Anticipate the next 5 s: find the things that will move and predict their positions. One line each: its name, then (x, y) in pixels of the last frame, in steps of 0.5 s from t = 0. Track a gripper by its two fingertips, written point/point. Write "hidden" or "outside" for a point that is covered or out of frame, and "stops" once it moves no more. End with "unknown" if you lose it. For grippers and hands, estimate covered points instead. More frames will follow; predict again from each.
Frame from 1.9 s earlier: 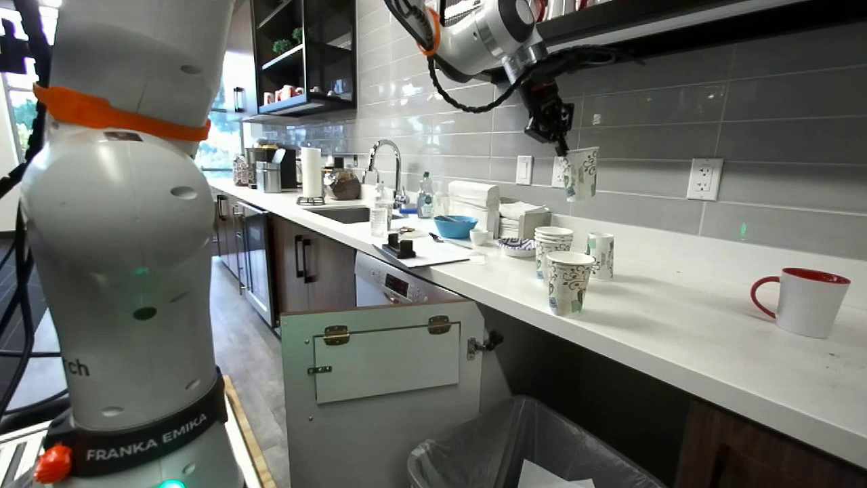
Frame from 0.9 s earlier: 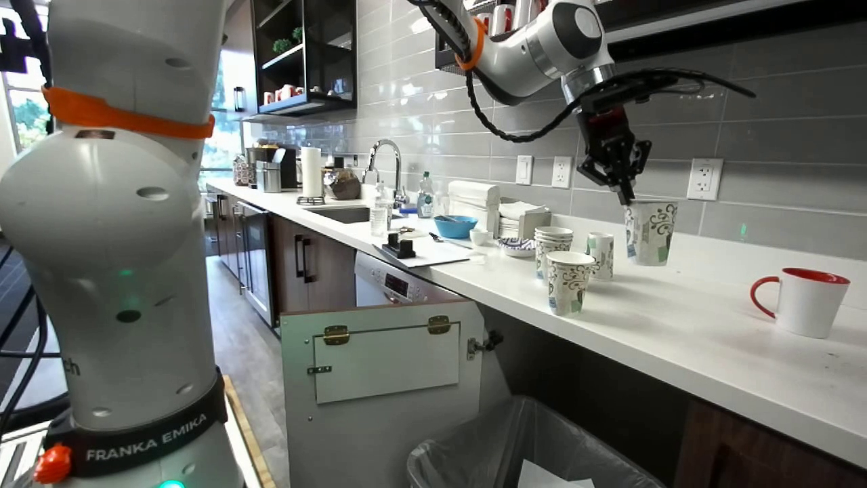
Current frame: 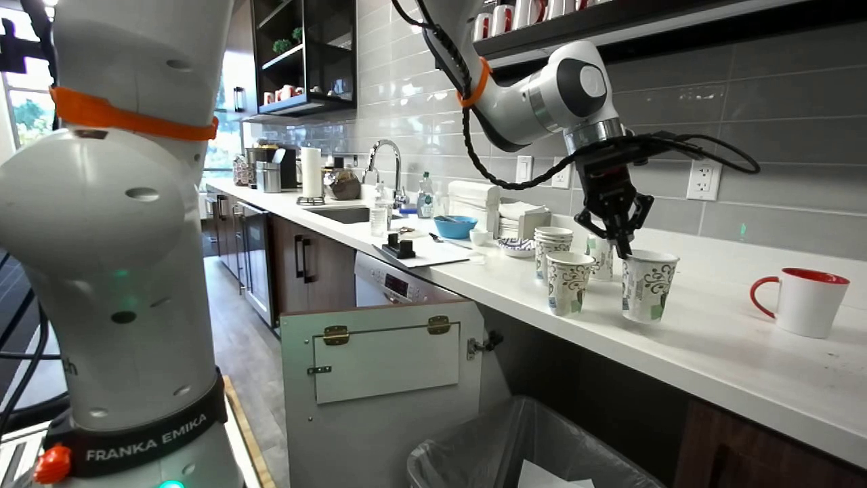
patterned paper cup: (648, 286) (631, 300) (618, 301) stops
gripper: (628, 256)/(625, 256) (639, 256)/(618, 262) (657, 228)/(608, 244) (649, 200)/(602, 219) (588, 182)/(554, 197) (572, 207)/(547, 217) (573, 219)/(553, 230) (564, 221)/(546, 230) (560, 228)/(548, 234) (554, 233)/(553, 233) (552, 224)/(551, 225)

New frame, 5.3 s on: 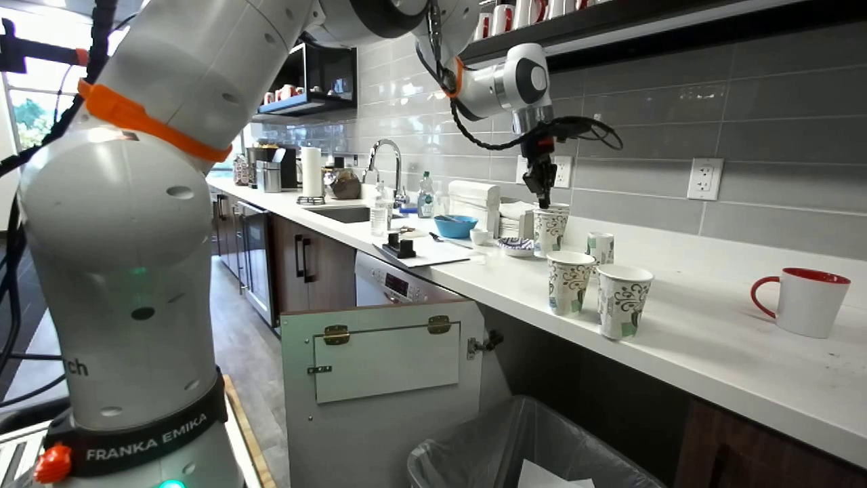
patterned paper cup: (550, 228) (551, 215) (547, 210) (550, 194) (554, 178) (586, 171) (588, 171) (593, 183) (600, 203) (598, 238) (595, 256)
patterned paper cup: (550, 232) (550, 221) (536, 245) (533, 247) stops
patterned paper cup: (550, 236) (550, 225) (535, 249) (532, 251) stops
gripper: (547, 207)/(546, 207) (546, 194)/(545, 194) (541, 192)/(540, 192) (547, 191)/(546, 192) (545, 160)/(544, 161) (576, 152)/(575, 152) (575, 151)/(574, 152) (578, 156)/(577, 157) (585, 181)/(583, 182) (582, 216)/(580, 217) (582, 232)/(580, 232)

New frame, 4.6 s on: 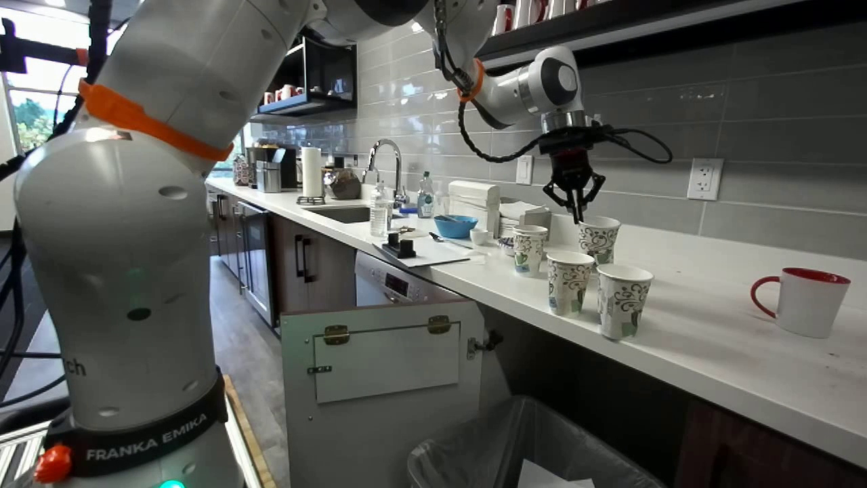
patterned paper cup: (597, 245) (595, 258) (589, 268) stops
patterned paper cup: (530, 249) (530, 249) (530, 249) (530, 249) (530, 249) (530, 249) (530, 249) (530, 249) (530, 249) (532, 249) (537, 232)
patterned paper cup: (528, 253) (528, 253) (528, 253) (528, 253) (528, 253) (528, 253) (528, 253) (528, 253) (530, 253) (532, 253) (536, 236)
gripper: (581, 222)/(579, 222) (580, 234)/(578, 235) (580, 242)/(569, 244) (594, 213)/(562, 222) (567, 191)/(533, 200) (550, 209)/(524, 217) (548, 212)/(523, 220) (540, 220)/(515, 228) (532, 228)/(518, 232) (526, 231)/(525, 232) (532, 216)/(531, 217)

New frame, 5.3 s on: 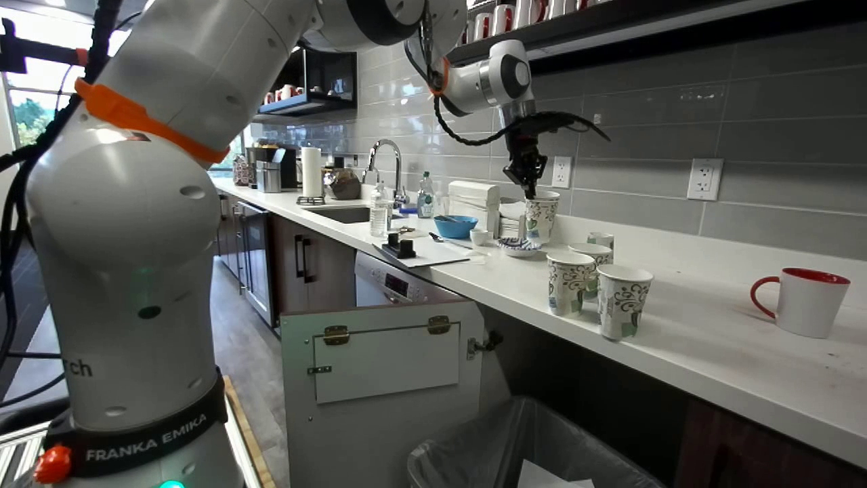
patterned paper cup: (540, 216) (539, 218) (538, 220) (533, 222) (535, 224) (533, 218) (541, 220) (540, 224) (536, 224) (535, 228) (532, 237)
patterned paper cup: (539, 220) (538, 222) (537, 224) (532, 226) (534, 228) (532, 222) (540, 224) (540, 228) (536, 228) (535, 232) (531, 241)
gripper: (533, 198)/(532, 199) (532, 191)/(531, 191) (530, 200)/(528, 200) (524, 201)/(523, 201) (526, 202)/(524, 202) (524, 201)/(523, 201) (535, 198)/(534, 198) (529, 204)/(528, 204) (530, 203)/(529, 203) (524, 204)/(523, 204) (522, 219)/(521, 220)

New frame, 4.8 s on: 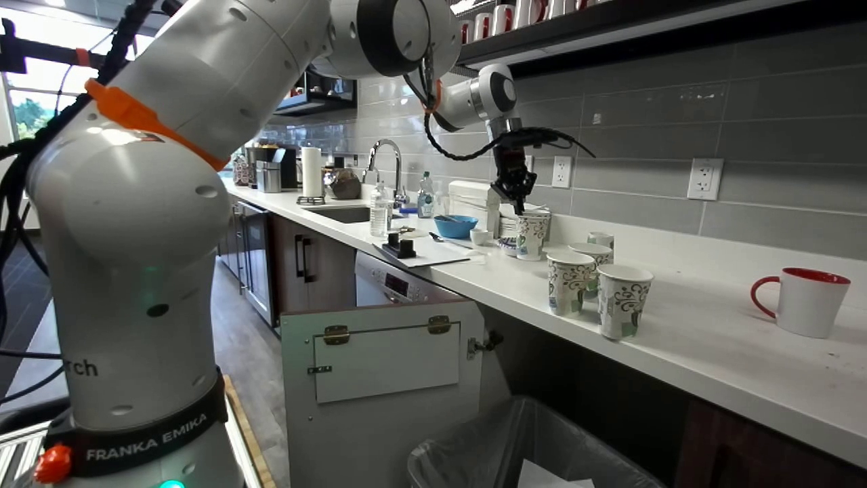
patterned paper cup: (532, 235) (531, 240) (530, 245) (530, 249) (530, 249) (530, 249) (530, 249) (531, 249) (532, 241) (536, 211) (536, 208)
patterned paper cup: (531, 239) (531, 243) (530, 248) (530, 252) (530, 252) (530, 252) (530, 253) (531, 253) (531, 245) (536, 215) (536, 212)
gripper: (522, 213)/(521, 213) (522, 225)/(520, 225) (521, 225)/(521, 225) (526, 222)/(516, 225) (530, 219)/(506, 224) (528, 225)/(515, 228) (530, 225)/(514, 228) (523, 230)/(522, 230) (524, 224)/(523, 224) (529, 190)/(528, 190) (531, 187)/(530, 188)

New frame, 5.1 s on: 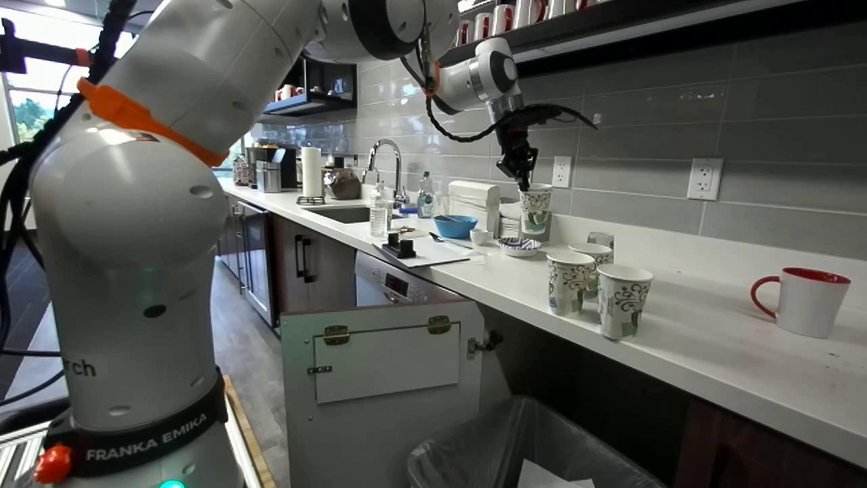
patterned paper cup: (535, 209) (518, 217) (501, 225) (494, 235) (494, 246) (499, 254) (508, 257) (520, 256) (530, 254) (536, 240) (541, 222)
patterned paper cup: (535, 213) (517, 221) (499, 229) (491, 238) (490, 249) (494, 256) (504, 259) (516, 258) (526, 257) stops
gripper: (527, 189)/(527, 190) (521, 188)/(520, 188) (504, 200)/(503, 200) (484, 227)/(484, 227) (498, 236)/(497, 236) (512, 246)/(511, 246) (526, 248)/(525, 247) (538, 247)/(536, 246) (549, 244)/(547, 244) (549, 221)/(548, 222) (546, 195)/(545, 195)

